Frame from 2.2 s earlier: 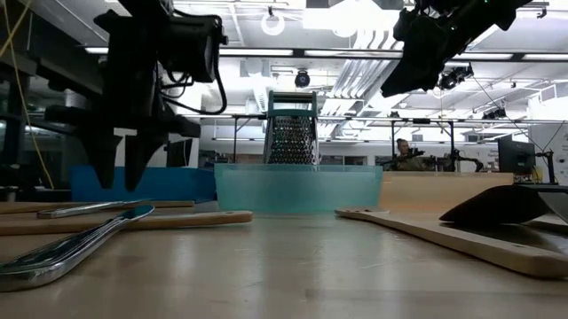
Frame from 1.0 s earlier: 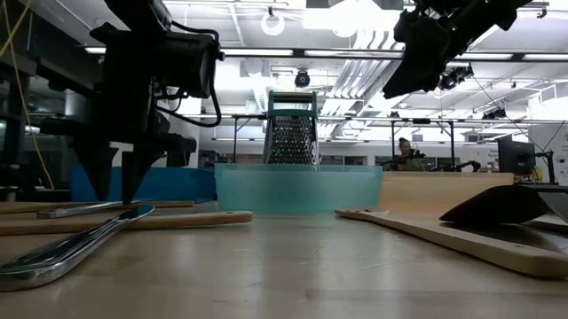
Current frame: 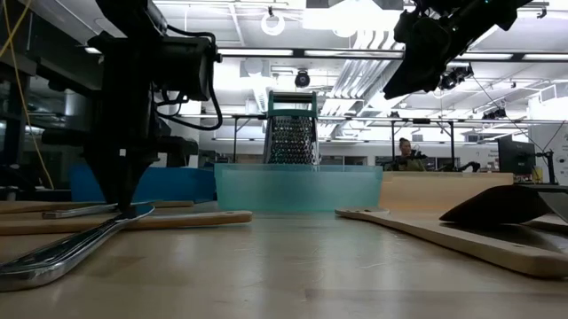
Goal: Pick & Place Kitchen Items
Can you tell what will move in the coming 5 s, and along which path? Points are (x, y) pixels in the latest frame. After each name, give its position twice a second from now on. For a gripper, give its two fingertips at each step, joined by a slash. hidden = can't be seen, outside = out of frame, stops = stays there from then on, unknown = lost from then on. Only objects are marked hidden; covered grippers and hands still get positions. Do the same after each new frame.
silver table knife: (98, 208) (96, 208) (104, 177) (142, 115) (233, 66) (276, 48) (303, 36) (330, 25) stops
robot's left gripper: (103, 212)/(107, 212) (105, 211)/(108, 211) (121, 182)/(125, 182) (170, 114)/(172, 114) (250, 57)/(252, 55) (309, 35)/(310, 34) (327, 24)/(328, 22) (335, 2)/(336, 0) outside outside (335, 3)/outside
robot's right gripper: (384, 91)/(384, 97) (384, 91)/(384, 97) (384, 92)/(385, 98) (388, 95)/(388, 100) (388, 88)/(386, 95) (380, 62)/(374, 71) (349, 29)/(340, 46) (326, 12)/(319, 30) (323, 16)/(321, 22) (324, 15)/(322, 18) (325, 22)/(323, 26)

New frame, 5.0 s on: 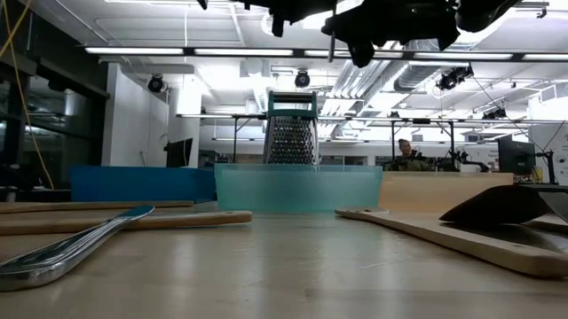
silver table knife: (334, 26) (351, 37) (376, 66) (412, 94) (435, 140) (431, 163) hidden hidden hidden hidden hidden
robot's left gripper: (335, 3)/outside (309, 8)/(313, 0) (270, 29)/(275, 24) (252, 48)/(257, 47) (244, 57)/(249, 57) stops
robot's right gripper: (325, 22)/(323, 26) (343, 42)/(343, 45) (374, 78)/(374, 79) (418, 110)/(419, 109) (447, 151)/(447, 150) (457, 175)/(457, 174) (460, 189)/(459, 188) (448, 191)/(447, 190) (443, 201)/(442, 200) stops

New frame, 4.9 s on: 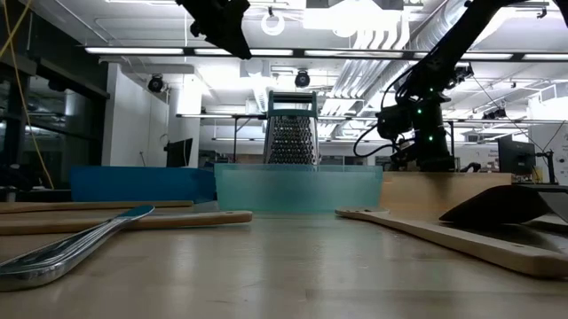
robot's left gripper: (246, 57)/(251, 57) (246, 57)/(251, 57) (243, 61)/(248, 60) (241, 64)/(247, 62) (238, 71)/(246, 65) (205, 79)/(215, 72) (171, 73)/(184, 65) (162, 104)/(183, 95) (114, 151)/(144, 145) (107, 179)/(142, 171) (67, 195)/(145, 183)
robot's right gripper: (444, 203)/(443, 201) (439, 188)/(438, 184) (426, 165)/(429, 162) (413, 131)/(419, 132) (405, 104)/(411, 108) (397, 97)/(403, 103) (393, 92)/(400, 99) (391, 86)/(397, 94) stops

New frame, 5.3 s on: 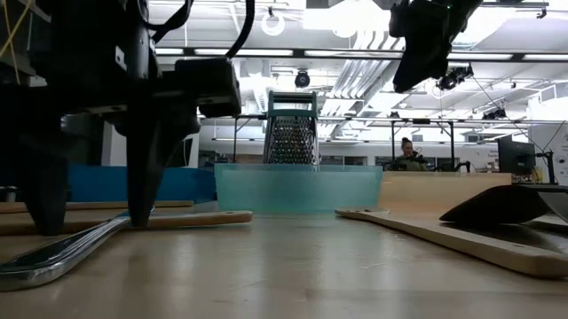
silver table knife: (73, 248) (73, 248) (70, 248) (65, 247) (57, 242) (64, 237) (83, 235) (173, 164) (262, 92) (351, 21) (363, 12)
robot's left gripper: (53, 221)/(136, 212) (49, 234)/(131, 228) (47, 237)/(121, 232) (54, 238)/(107, 233) (70, 236)/(91, 235) (76, 236)/(84, 235) (109, 215)/(116, 214) (205, 144)/(211, 142) (317, 52)/(321, 50) (350, 15)/(353, 13) (362, 2)/outside
robot's right gripper: (394, 84)/(396, 92) (394, 84)/(396, 92) (394, 84)/(396, 92) (394, 84)/(396, 92) (394, 84)/(396, 92) (394, 84)/(396, 92) (395, 84)/(396, 91) (396, 81)/(395, 89) (409, 49)/(399, 65) (412, 51)/(397, 68) (389, 14)/(372, 34)

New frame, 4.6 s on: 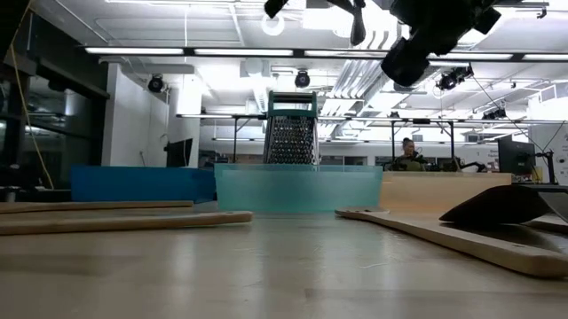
silver table knife: (358, 15) (365, 11) (376, 4) (396, 15) (418, 68) (436, 205) (428, 214) stops
robot's left gripper: (356, 8)/(358, 6) (362, 2)/outside outside outside outside outside outside (358, 9)/(358, 9) (317, 44)/(317, 44) (293, 59)/(293, 59) (293, 59)/(293, 59)
robot's right gripper: (408, 42)/(392, 60) (386, 12)/(368, 33) outside/(353, 18) outside outside (371, 17)/(370, 17) (382, 73)/(382, 74) (399, 132)/(399, 132) (404, 162)/(404, 163) (411, 192)/(411, 192) (409, 199)/(409, 199)

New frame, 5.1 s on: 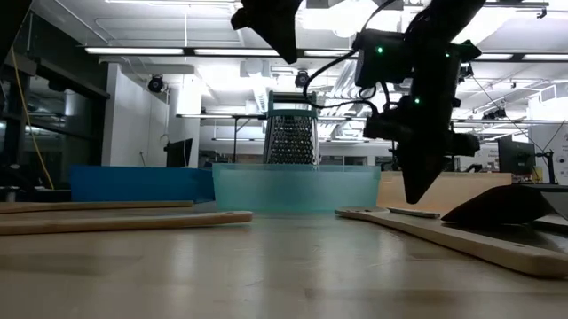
silver table knife: (428, 214) (428, 214) (433, 214) (454, 216) (477, 218) (513, 222) (546, 226) (557, 228) hidden (563, 230) (562, 230)
robot's left gripper: (292, 60)/(292, 60) (286, 62)/(286, 62) (286, 62)/(286, 62) (286, 62)/(286, 62) (286, 62)/(286, 62) (287, 62)/(287, 62) (286, 61)/(286, 61) (287, 60)/(287, 60) (294, 55)/(294, 55) (297, 52)/(297, 52) (293, 45)/(293, 45)
robot's right gripper: (411, 203)/(412, 203) (420, 208)/(420, 208) (441, 220)/(442, 220) (480, 224)/(481, 224) (535, 229)/(535, 229) outside outside outside outside outside outside

